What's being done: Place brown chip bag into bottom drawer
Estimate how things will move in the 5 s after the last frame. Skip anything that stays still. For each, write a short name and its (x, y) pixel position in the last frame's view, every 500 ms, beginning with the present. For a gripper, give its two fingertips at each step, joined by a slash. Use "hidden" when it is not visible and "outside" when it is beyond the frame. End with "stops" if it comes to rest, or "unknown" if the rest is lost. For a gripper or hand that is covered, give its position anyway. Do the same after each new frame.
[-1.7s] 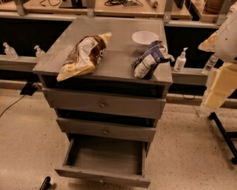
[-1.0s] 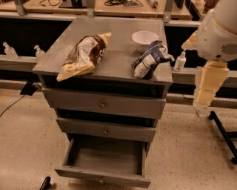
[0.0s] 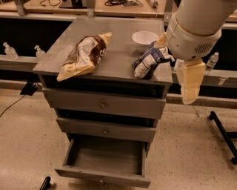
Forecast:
robot gripper: (154, 46)/(187, 103) (131, 49)/(170, 96) (108, 52)/(152, 88) (79, 56)/(128, 84) (69, 58)/(121, 82) (68, 57)/(120, 80) (67, 48)/(118, 68) (67, 41)/(115, 58) (66, 42)/(110, 54) (71, 42)/(102, 52) (75, 42)/(94, 49)

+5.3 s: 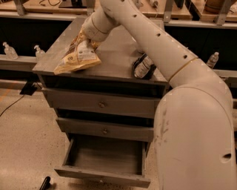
brown chip bag: (80, 54) (83, 61) (85, 76) (84, 81) (78, 91) (74, 107) (77, 128) (79, 130) (84, 142) (88, 157) (91, 164)
robot gripper: (78, 42)/(88, 47) (81, 46)/(92, 52) (82, 60)/(93, 66) (82, 65)/(92, 70) (76, 75)/(87, 79) (73, 90)/(83, 94) (77, 111)/(87, 116) (79, 114)/(89, 119) (86, 127)/(94, 133) (92, 144)/(99, 150) (94, 151)/(101, 157)

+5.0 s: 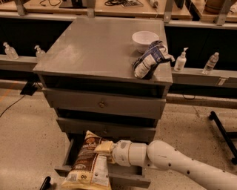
brown chip bag: (91, 164) (96, 168) (101, 171) (105, 174) (107, 175) (111, 169) (115, 162) (116, 160) (116, 158) (116, 160) (116, 164)
robot gripper: (94, 151)/(101, 157) (101, 156)/(106, 162) (107, 162)/(112, 167) (113, 166)/(116, 172) (115, 169)/(118, 176) (119, 163)/(121, 171) (123, 155)/(124, 163) (123, 153)/(125, 161) (123, 151)/(125, 159) (123, 148)/(125, 163) (125, 137)/(127, 171)

